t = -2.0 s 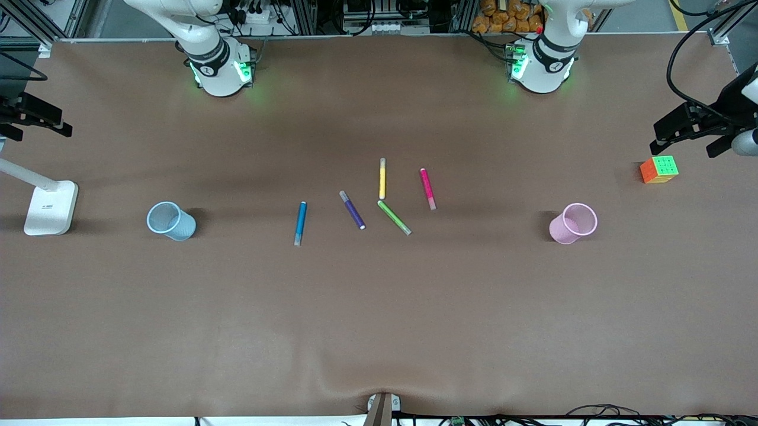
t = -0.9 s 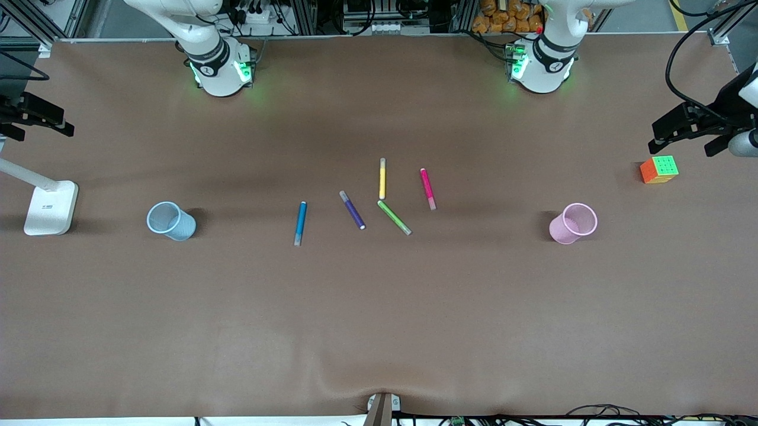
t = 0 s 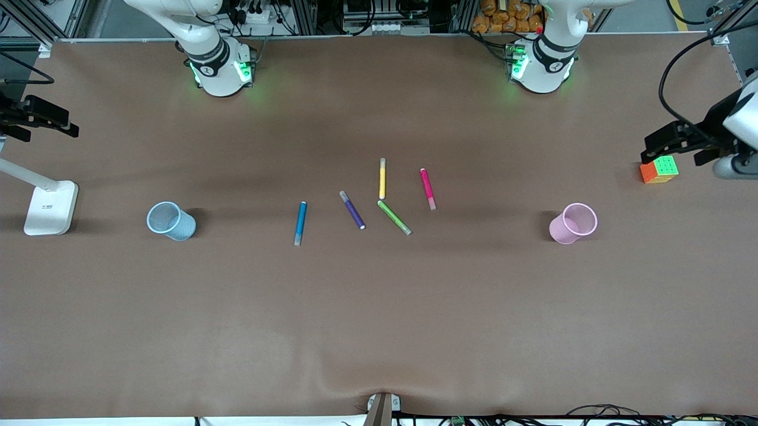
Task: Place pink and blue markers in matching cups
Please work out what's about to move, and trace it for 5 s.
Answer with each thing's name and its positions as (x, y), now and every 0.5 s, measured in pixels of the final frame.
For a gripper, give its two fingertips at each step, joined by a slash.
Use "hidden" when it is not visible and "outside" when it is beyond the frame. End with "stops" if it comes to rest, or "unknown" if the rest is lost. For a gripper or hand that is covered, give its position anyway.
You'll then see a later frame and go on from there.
robot's left gripper: (645, 161)/(694, 162) (613, 178)/(657, 179) (576, 188)/(618, 186) (548, 193)/(588, 190) (506, 196)/(544, 193) (469, 197)/(504, 192) (441, 207)/(473, 202) (428, 211)/(454, 206) (423, 205)/(436, 202) stops
robot's right gripper: (31, 137)/(76, 133) (32, 140)/(77, 136) (39, 144)/(83, 139) (44, 147)/(88, 141) (55, 156)/(99, 149) (100, 179)/(142, 172) (163, 204)/(200, 196) (209, 215)/(242, 208) (245, 230)/(277, 227) (274, 242)/(305, 239) (281, 239)/(311, 236)

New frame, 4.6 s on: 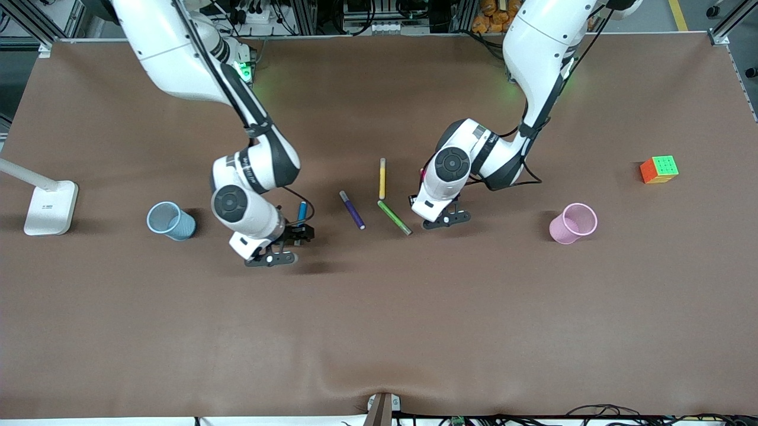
pink marker: (428, 188) (443, 193) (459, 198) (476, 203) (502, 208) (539, 216) (570, 219) (588, 222) (587, 225) (583, 226) (580, 225)
blue marker: (301, 222) (301, 222) (301, 222) (300, 223) (294, 226) (274, 237) (232, 247) (210, 240) (180, 226) (169, 220) (170, 221)
robot's left gripper: (423, 205)/(438, 202) (428, 206)/(433, 205) (441, 212)/(446, 210) (482, 222)/(489, 220) (508, 228)/(514, 226) (536, 226)/(543, 225) (571, 232)/(578, 232) (597, 237)/(605, 237) (586, 240)/(593, 241) (581, 241)/(588, 242) (576, 242)/(608, 246)
robot's right gripper: (277, 241)/(307, 238) (281, 239)/(311, 236) (281, 238)/(311, 235) (285, 237)/(309, 236) (295, 238)/(301, 237) (276, 253)/(282, 250) (231, 262)/(236, 257) (220, 248)/(224, 242) (189, 230)/(191, 223) (170, 221)/(170, 214) (175, 223)/(175, 216)

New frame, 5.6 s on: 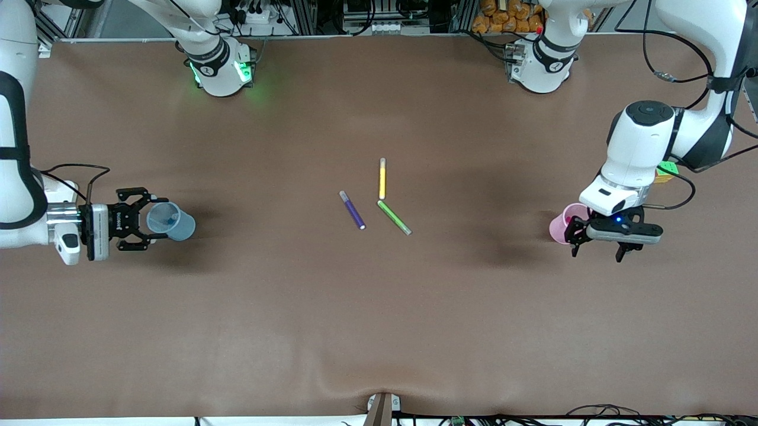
robot's left gripper: (577, 255)/(618, 259) (577, 264)/(618, 267) (572, 263)/(613, 265) (568, 244)/(609, 241) (583, 207)/(628, 203) (609, 167)/(657, 164) (653, 141)/(707, 144) (666, 139)/(720, 145) (665, 147)/(718, 151) (665, 148)/(717, 149) (663, 150)/(712, 146)
robot's right gripper: (167, 233)/(168, 201) (145, 228)/(154, 196) (110, 217)/(138, 191) (74, 204)/(114, 190) (73, 175)/(116, 166) (70, 156)/(115, 151) (69, 154)/(113, 150) (63, 151)/(107, 149) stops

